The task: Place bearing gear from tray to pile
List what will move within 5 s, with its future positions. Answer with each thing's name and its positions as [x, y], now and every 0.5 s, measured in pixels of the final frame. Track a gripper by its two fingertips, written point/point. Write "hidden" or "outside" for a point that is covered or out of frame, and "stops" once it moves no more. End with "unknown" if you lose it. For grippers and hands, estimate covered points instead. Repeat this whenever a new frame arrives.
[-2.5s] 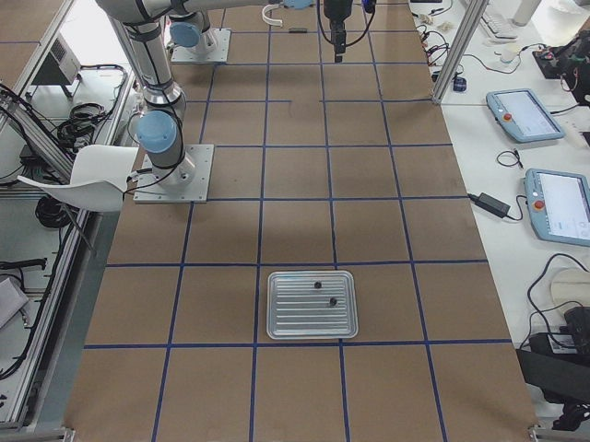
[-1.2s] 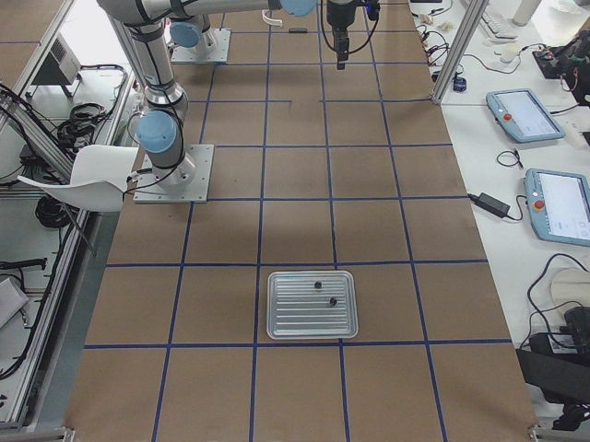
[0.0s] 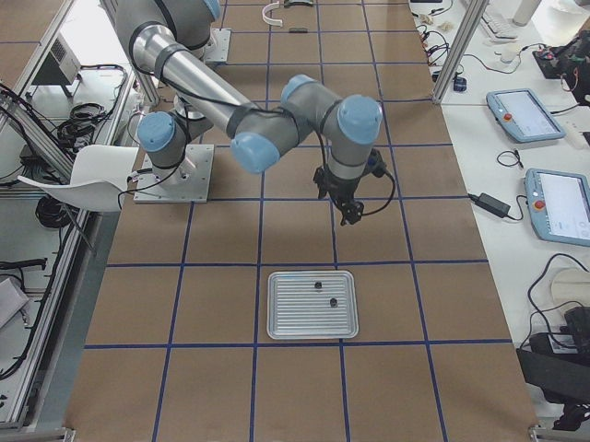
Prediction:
small black bearing gear: [318, 285] [318, 285] [318, 285] [318, 285] hidden hidden hidden [332, 259] [338, 182] [345, 105] [334, 97]
robot's right gripper: [324, 201]/[344, 226] [326, 263]/[345, 288] [324, 277]/[341, 301] [320, 274]/[336, 298] [314, 276]/[327, 296] [315, 279]/[323, 292] [314, 284]/[318, 291] [325, 262]/[329, 269] [349, 168]/[352, 174] [345, 97]/[346, 101] [333, 89]/[333, 93]

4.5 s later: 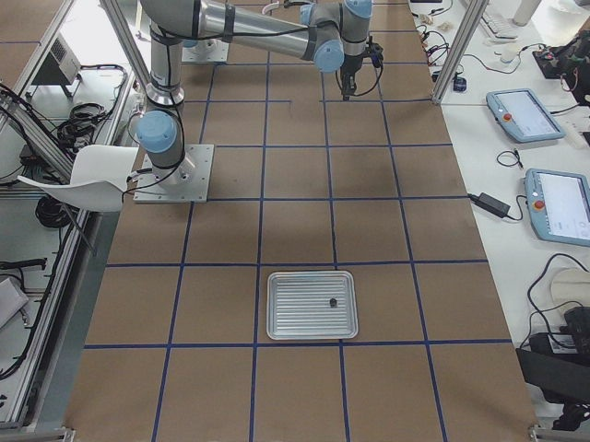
small black bearing gear: [346, 99] [333, 97] [321, 96] stops
robot's left gripper: outside outside outside outside outside [316, 25]/[318, 37] [317, 65]/[322, 78] [317, 83]/[321, 97] [319, 88]/[323, 101] stops
robot's right gripper: [344, 95]/[345, 99] [332, 90]/[332, 94] [322, 91]/[322, 95] [322, 86]/[323, 95] [336, 82]/[340, 99] [351, 111]/[355, 129] [343, 179]/[347, 202] [334, 228]/[342, 254] [332, 265]/[341, 291] [330, 286]/[339, 311] [327, 288]/[336, 310]

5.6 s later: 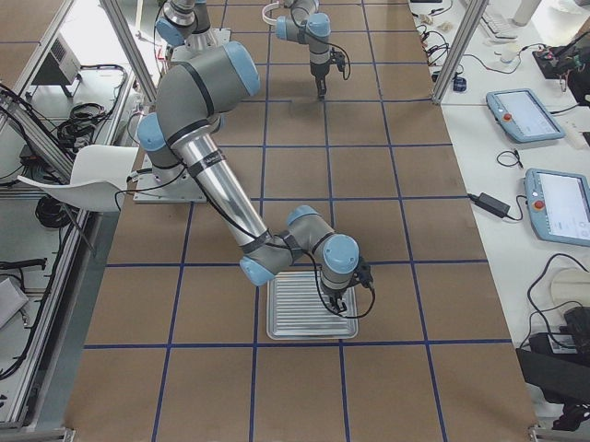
small black bearing gear: [321, 96] [322, 75] [323, 54] [324, 39] hidden hidden hidden hidden hidden hidden hidden
small black bearing gear: [333, 302] [336, 300] [339, 298] [343, 273] [349, 186] [336, 140] [325, 103] [323, 98] stops
robot's left gripper: [321, 93]/[323, 98] [323, 91]/[324, 95] [326, 64]/[326, 68] [325, 25]/[324, 28] [311, 2]/[310, 5] [302, 10]/[301, 12] [302, 11]/[300, 15] [316, 1]/[312, 9] [326, 7]/[322, 15] [329, 23]/[325, 32] [325, 54]/[325, 64]
robot's right gripper: [328, 292]/[334, 307] [330, 296]/[334, 307] [331, 297]/[333, 304] [338, 265]/[340, 272] [350, 177]/[352, 183] [336, 116]/[336, 120] [325, 99]/[324, 103] [322, 91]/[321, 96] [325, 84]/[322, 97] [334, 61]/[332, 77] [336, 50]/[334, 66]

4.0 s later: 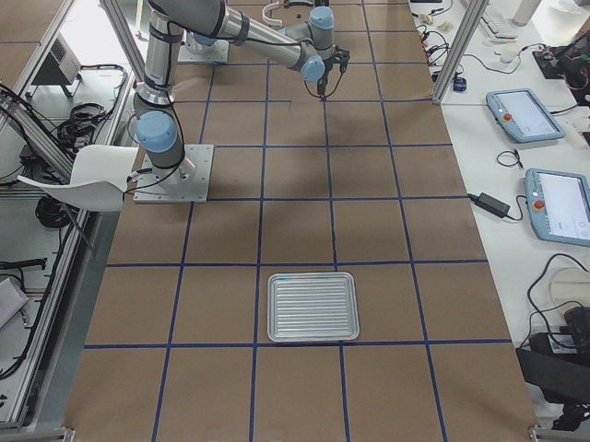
robot's left gripper: [326, 7]/[322, 15] [329, 23]/[325, 32] [325, 53]/[325, 63] [324, 78]/[326, 89] [324, 89]/[326, 96] [324, 91]/[326, 99] [325, 93]/[326, 99] [326, 92]/[327, 95] [328, 59]/[328, 62] [318, 19]/[317, 22] [304, 6]/[303, 8]
robot's right gripper: [324, 84]/[322, 97] [334, 62]/[332, 78] [336, 50]/[334, 66] stops

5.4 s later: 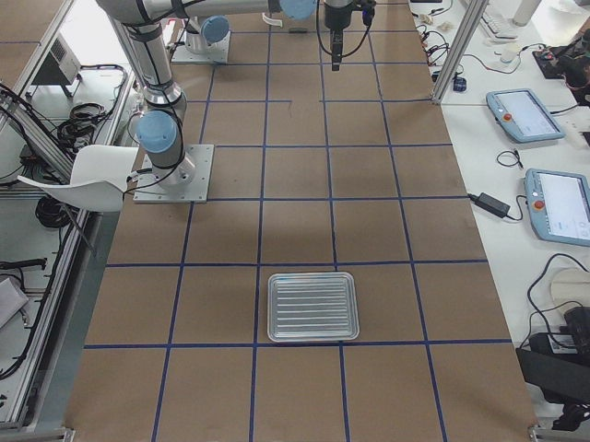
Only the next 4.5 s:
robot's left gripper: [301, 12]/[300, 14] [300, 17]/[299, 19] [300, 17]/[299, 19] [301, 16]/[300, 18] [306, 9]/[303, 16] [318, 7]/[314, 16] [320, 5]/[317, 16] outside outside outside

